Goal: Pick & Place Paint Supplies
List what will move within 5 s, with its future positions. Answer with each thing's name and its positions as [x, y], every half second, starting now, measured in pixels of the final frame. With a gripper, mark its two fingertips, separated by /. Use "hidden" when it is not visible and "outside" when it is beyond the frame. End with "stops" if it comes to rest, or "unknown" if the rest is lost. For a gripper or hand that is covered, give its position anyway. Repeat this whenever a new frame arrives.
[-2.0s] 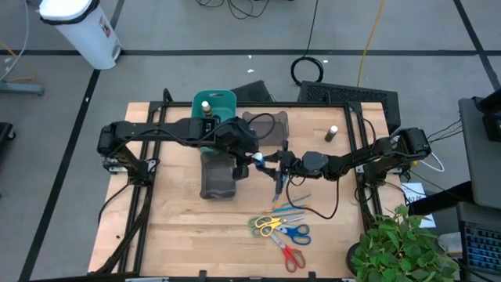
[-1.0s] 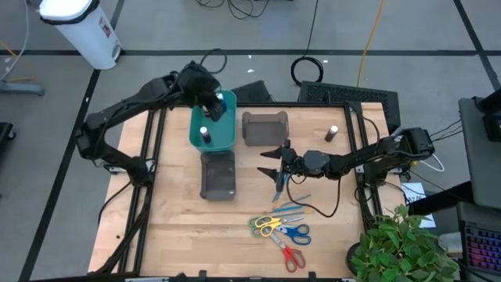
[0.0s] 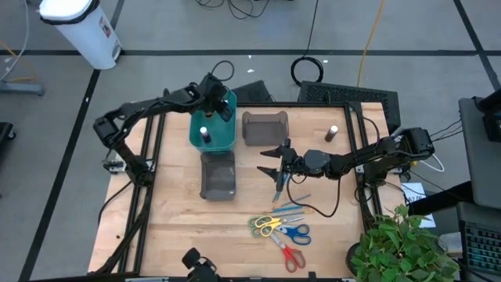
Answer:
robot's left gripper: [223, 102]/[227, 105] [225, 102]/[228, 105] [225, 103]/[228, 106] [224, 106]/[228, 109] [222, 104]/[230, 111] [212, 94]/[220, 102] [201, 116]/[206, 128] [193, 138]/[195, 150] stops
robot's right gripper: [257, 166]/[260, 153] [257, 166]/[260, 153] [257, 164]/[260, 152] [257, 164]/[260, 151] [257, 164]/[260, 151] [257, 164]/[260, 151] [266, 163]/[269, 150] [292, 155]/[300, 146] [318, 152]/[329, 147] [325, 142]/[337, 140] [325, 141]/[336, 138]

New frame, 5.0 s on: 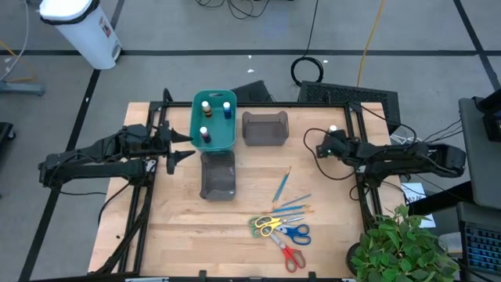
dark brown paint bottle: [331, 134] [330, 133] [329, 133] [327, 134] [318, 137] [303, 146] [291, 154] [286, 161] [283, 166] [278, 168] [268, 171]
robot's right gripper: [325, 141]/[336, 138] [323, 139]/[333, 136] [323, 139]/[333, 136] [324, 137]/[330, 135] [314, 142]/[319, 139] [298, 150]/[300, 146] [286, 160]/[287, 155] [282, 166]/[283, 160] [281, 173]/[281, 166] [275, 174]/[275, 167] [265, 178]/[265, 171]

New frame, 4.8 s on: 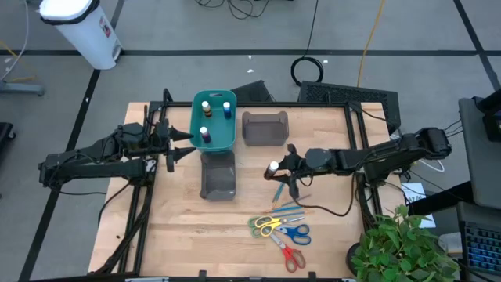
dark brown paint bottle: [271, 170] [265, 172] [265, 172] [264, 170] [261, 172] [258, 174] [258, 174] [258, 174] [258, 174] [257, 173] [249, 161]
robot's left gripper: [195, 136]/[197, 148] [195, 136]/[197, 148] [214, 141]/[215, 153] [238, 151]/[237, 164] [250, 166]/[249, 179] [252, 162]/[252, 175] [256, 161]/[257, 174] [259, 166]/[258, 179] [259, 166]/[258, 179] [259, 170]/[259, 176] [252, 157]/[252, 164]
robot's right gripper: [269, 176]/[269, 170] [263, 179]/[263, 172] [263, 178]/[263, 172] [263, 176]/[263, 169] [261, 176]/[262, 170] [258, 179]/[258, 173] [257, 179]/[258, 173] [257, 179]/[258, 173] [257, 180]/[258, 173] [258, 180]/[258, 173] [255, 178]/[256, 167]

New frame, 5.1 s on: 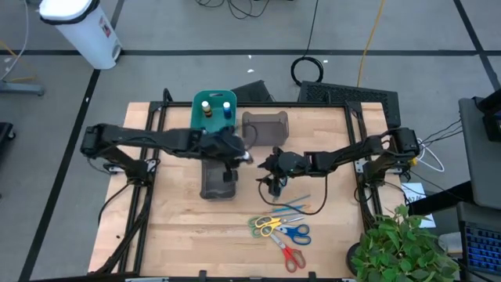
dark brown paint bottle: [247, 158] [231, 135] [224, 126] [222, 128] [223, 130] [224, 131] [226, 128] [226, 123] stops
robot's left gripper: [248, 152]/[248, 159] [224, 119]/[226, 126] [219, 119]/[222, 124] [220, 124]/[223, 129] [223, 125]/[226, 129] [223, 125]/[226, 130] [224, 124]/[227, 128] [222, 118]/[226, 121] [222, 119]/[226, 122] [223, 120]/[227, 123] [222, 123]/[226, 127]

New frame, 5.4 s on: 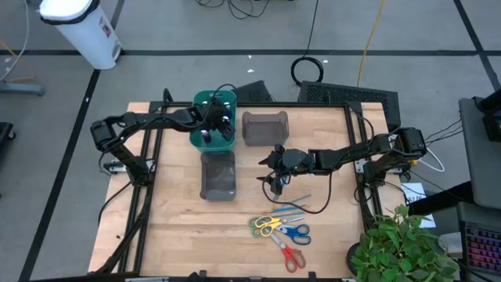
blue scissors: [294, 233] [294, 233] [294, 233] [294, 233] [294, 233] [294, 233] [294, 233] [295, 233] [289, 242] [286, 244] [282, 245]
robot's left gripper: [222, 123]/[227, 128] [220, 119]/[228, 127] [213, 110]/[222, 119] [206, 112]/[214, 123] [194, 131]/[198, 143] [189, 137]/[191, 150] [191, 138]/[193, 151] [195, 140]/[197, 153] stops
robot's right gripper: [256, 177]/[258, 164] [256, 177]/[258, 164] [256, 177]/[258, 164] [259, 178]/[261, 165] [261, 183]/[262, 169] [260, 197]/[259, 182] [259, 221]/[256, 206] [261, 222]/[259, 209] [262, 220]/[260, 209] [262, 216]/[260, 211] [261, 214]/[261, 213]

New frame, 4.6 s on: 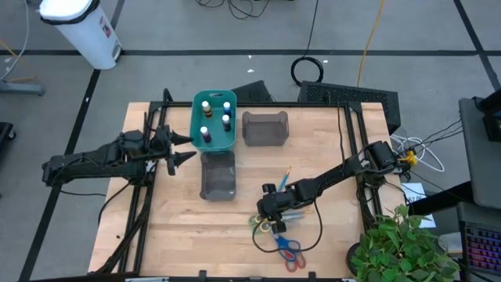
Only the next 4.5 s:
yellow scissors: [272, 220] [271, 219] [265, 206] [256, 186] [254, 174] [258, 167] [260, 162] [258, 162] [254, 163] [250, 161]
robot's left gripper: [195, 139]/[197, 152] [195, 139]/[197, 152] [195, 139]/[197, 152] [195, 139]/[197, 152] [200, 140]/[203, 152] [220, 150]/[219, 164] [236, 158]/[234, 172] [253, 156]/[254, 172] [253, 154]/[256, 166] [242, 156]/[243, 158]
robot's right gripper: [262, 216]/[261, 212] [261, 213]/[261, 212] [257, 204]/[257, 203] [247, 179]/[248, 178] [244, 163]/[245, 162] [256, 157]/[256, 156] [262, 153]/[262, 152] [259, 152]/[260, 151] [255, 157]/[256, 156] [257, 164]/[260, 160]

